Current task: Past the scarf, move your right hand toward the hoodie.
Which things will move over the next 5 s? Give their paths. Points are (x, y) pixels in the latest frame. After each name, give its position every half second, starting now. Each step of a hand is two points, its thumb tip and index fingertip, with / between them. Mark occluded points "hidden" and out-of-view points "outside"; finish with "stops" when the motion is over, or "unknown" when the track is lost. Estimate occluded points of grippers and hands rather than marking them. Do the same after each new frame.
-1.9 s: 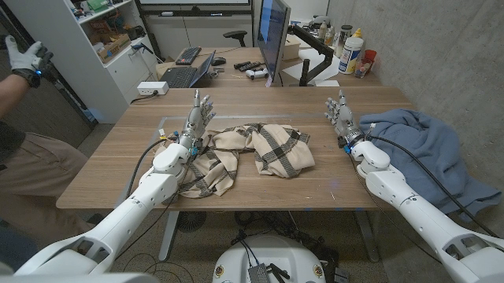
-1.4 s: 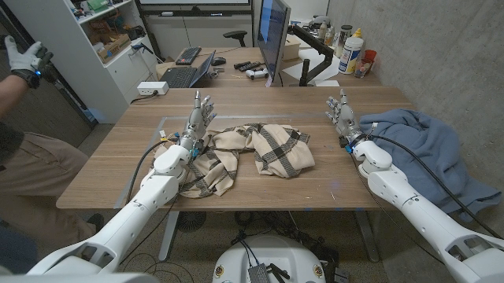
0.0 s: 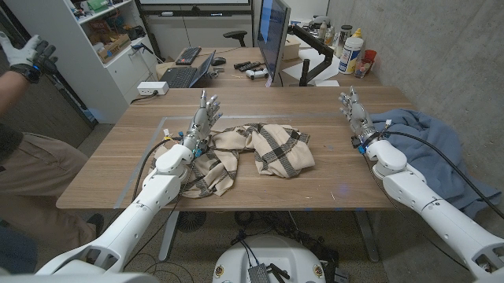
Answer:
right robot hand: (352, 86)/(341, 94) (354, 84)/(345, 91) (353, 82)/(346, 88) (351, 80)/(348, 86) (350, 81)/(350, 85) (352, 82)/(354, 84) (355, 83)/(360, 84) (358, 84)/(367, 85) (363, 86)/(371, 85) (367, 87)/(376, 87) (369, 89)/(380, 88)
gloved human hand: (1, 33)/(38, 36) (0, 34)/(36, 35) (0, 37)/(31, 33) (0, 38)/(31, 34) (0, 39)/(35, 35) (1, 40)/(39, 36) (1, 41)/(43, 37) (1, 42)/(46, 39) (4, 44)/(49, 40) (5, 45)/(52, 41) (9, 48)/(55, 44)

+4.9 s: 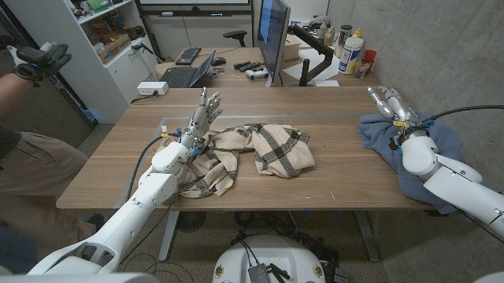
right robot hand: (369, 88)/(380, 87) (370, 90)/(383, 89) (369, 92)/(384, 90) (370, 94)/(387, 91) (372, 98)/(391, 93) (373, 100)/(391, 95) (373, 103)/(391, 96) (375, 107)/(393, 99) (377, 112)/(397, 103) (379, 115)/(400, 105) (382, 118)/(401, 108)
gloved human hand: (8, 47)/(54, 43) (13, 52)/(58, 45) (17, 54)/(61, 47) (20, 57)/(64, 48) (23, 59)/(66, 50) (27, 61)/(70, 52) (32, 63)/(73, 54) (38, 65)/(76, 56) (43, 68)/(79, 58) (46, 70)/(82, 59) (51, 73)/(84, 61)

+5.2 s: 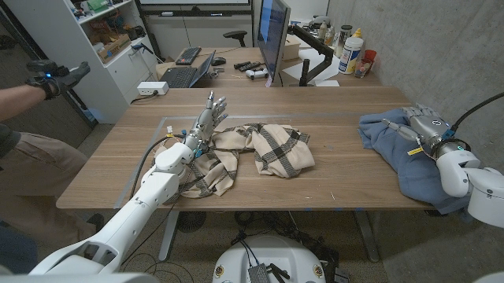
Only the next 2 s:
right robot hand: (383, 119)/(402, 108) (385, 123)/(404, 111) (385, 126)/(404, 115) (385, 128)/(403, 117) (385, 130)/(404, 119)
gloved human hand: (53, 75)/(86, 63) (57, 78)/(88, 65) (59, 80)/(90, 68) stops

